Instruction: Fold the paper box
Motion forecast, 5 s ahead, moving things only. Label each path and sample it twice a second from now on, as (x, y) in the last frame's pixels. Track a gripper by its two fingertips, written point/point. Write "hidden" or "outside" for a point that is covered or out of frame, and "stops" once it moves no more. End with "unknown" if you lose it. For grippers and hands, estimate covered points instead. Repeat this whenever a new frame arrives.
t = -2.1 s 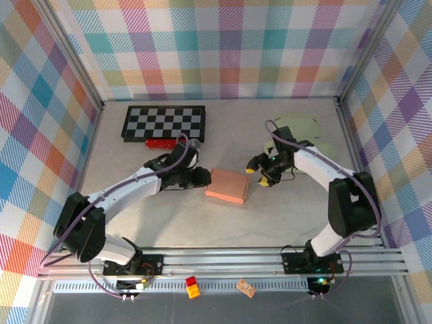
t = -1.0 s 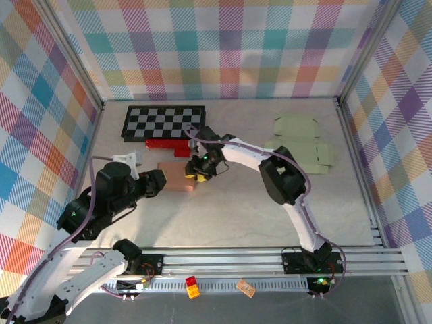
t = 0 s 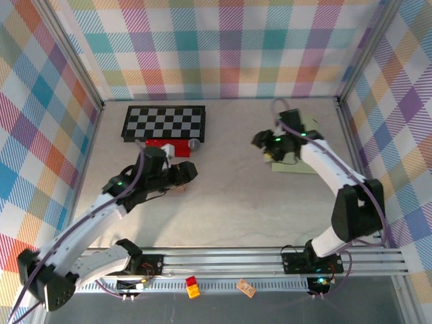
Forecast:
light green paper box: (298, 145) (297, 145) (296, 146) (271, 157) (261, 164) (261, 165) (260, 164) (264, 153) (266, 150) (266, 149) (264, 145)
robot's left gripper: (184, 176)/(196, 171) (242, 181)/(250, 173) (264, 173)/(269, 163) (223, 178)/(228, 166) (220, 179)/(223, 170) (224, 176)/(226, 171) (225, 171)/(225, 171) (234, 156)/(234, 155) (238, 157)/(238, 157) stops
robot's right gripper: (252, 145)/(262, 153) (303, 147)/(307, 158) (300, 148)/(304, 157) (264, 165)/(270, 174) (253, 173)/(260, 182) (253, 174)/(260, 182) (254, 173)/(260, 181) (264, 174)/(266, 187) (262, 169)/(262, 183) (263, 168)/(263, 172) (266, 164)/(265, 164)

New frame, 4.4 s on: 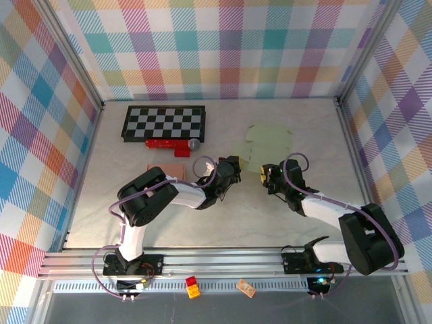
light green paper box: (266, 150) (264, 146) (263, 142) (264, 141) (268, 152) (252, 159) (250, 169) (250, 167) (250, 168) (251, 168) (256, 172)
robot's left gripper: (239, 158)/(239, 158) (238, 159)/(238, 159) (237, 165)/(237, 153) (217, 156)/(224, 145) (189, 150)/(197, 140) (185, 158)/(194, 152) (188, 170)/(196, 167) (196, 172)/(202, 171) (201, 169)/(208, 168) (212, 165)/(218, 166) (220, 166)/(224, 167)
robot's right gripper: (263, 168)/(262, 173) (265, 164)/(265, 165) (272, 138)/(272, 139) (270, 122)/(271, 123) (278, 136)/(278, 136) (249, 133)/(249, 134) (240, 142)/(240, 143) (238, 145)/(238, 146) stops

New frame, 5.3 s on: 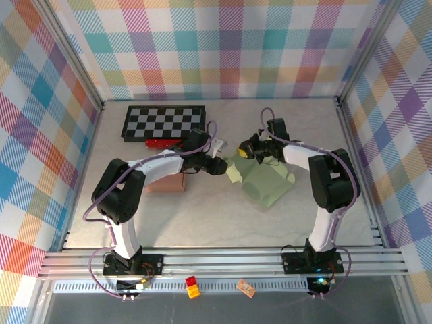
light green paper box: (262, 178) (259, 171) (256, 167) stops
robot's left gripper: (222, 167)/(226, 169) (223, 168)/(229, 170) (222, 169)/(226, 171) (213, 165)/(219, 167) (214, 167)/(218, 169) (217, 169)/(221, 172) (225, 169)/(228, 171) (226, 166)/(231, 168) stops

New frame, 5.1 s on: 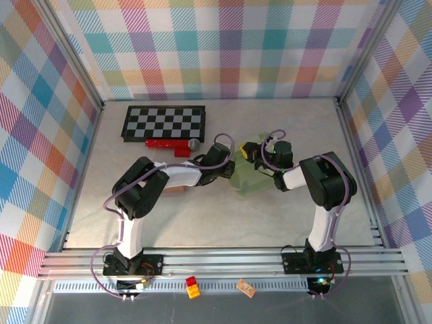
light green paper box: (254, 166) (254, 166) (249, 167) (238, 155) (243, 152) (241, 145) (239, 141) (240, 142) (239, 144) (237, 146) (237, 149)
robot's left gripper: (226, 164)/(231, 166) (229, 163)/(230, 164) (226, 160)/(226, 160) (213, 154)/(214, 154) (217, 158)/(218, 158) (217, 145)/(217, 145) (221, 145)/(221, 145) (222, 146)/(222, 146) stops
robot's right gripper: (240, 147)/(240, 147) (241, 145)/(241, 145) (240, 143)/(242, 153) (261, 120)/(268, 133) (274, 120)/(278, 126) (268, 116)/(272, 120) (267, 110)/(270, 113) (266, 110)/(267, 113) (260, 114)/(261, 117) (256, 118)/(258, 121) (251, 125)/(255, 126)

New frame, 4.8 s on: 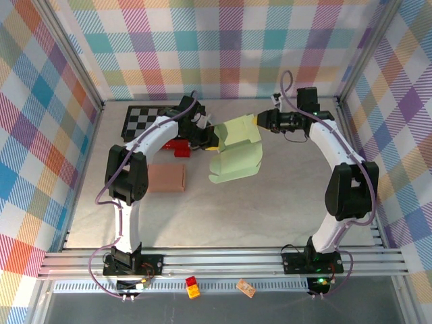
light green paper box: (236, 148) (237, 149) (239, 150) (242, 150) (244, 149) (245, 149) (245, 151) (245, 152) (245, 152) (243, 158) (241, 175)
robot's left gripper: (219, 148)/(219, 148) (220, 149)/(220, 149) (217, 151)/(218, 151) (219, 152)/(219, 152) (219, 151)/(220, 151) (222, 151)/(222, 151) (222, 151)/(222, 151) (222, 151)/(222, 151) (223, 150)/(223, 150) (221, 151)/(222, 151) (221, 170)/(222, 170)
robot's right gripper: (253, 123)/(256, 124) (249, 128)/(254, 129) (250, 130)/(252, 130) (250, 131)/(254, 130) (253, 130)/(255, 129) (256, 130)/(259, 129) (258, 130)/(259, 130) (255, 136)/(262, 135) (261, 137)/(262, 137) (259, 140)/(261, 139) (260, 166)/(261, 166)

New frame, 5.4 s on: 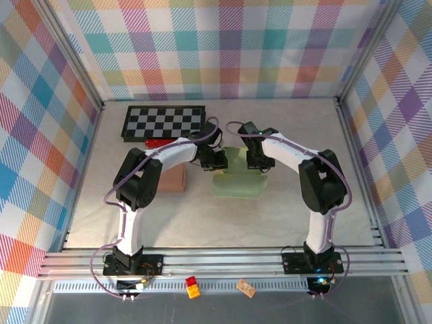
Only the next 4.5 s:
robot's left gripper: (222, 168)/(224, 168) (222, 167)/(223, 167) (221, 168)/(222, 167) (219, 168)/(221, 168) (216, 167)/(222, 167) (214, 160)/(224, 160) (216, 158)/(222, 158) (220, 159)/(221, 159) (213, 154)/(225, 153) (187, 141)/(194, 138)
robot's right gripper: (260, 166)/(262, 166) (259, 166)/(260, 166) (259, 166)/(260, 166) (257, 167)/(259, 167) (257, 167)/(259, 167) (258, 169)/(259, 169) (258, 169)/(259, 169) (257, 169)/(258, 169) (253, 172)/(255, 172) (256, 180)/(257, 181)

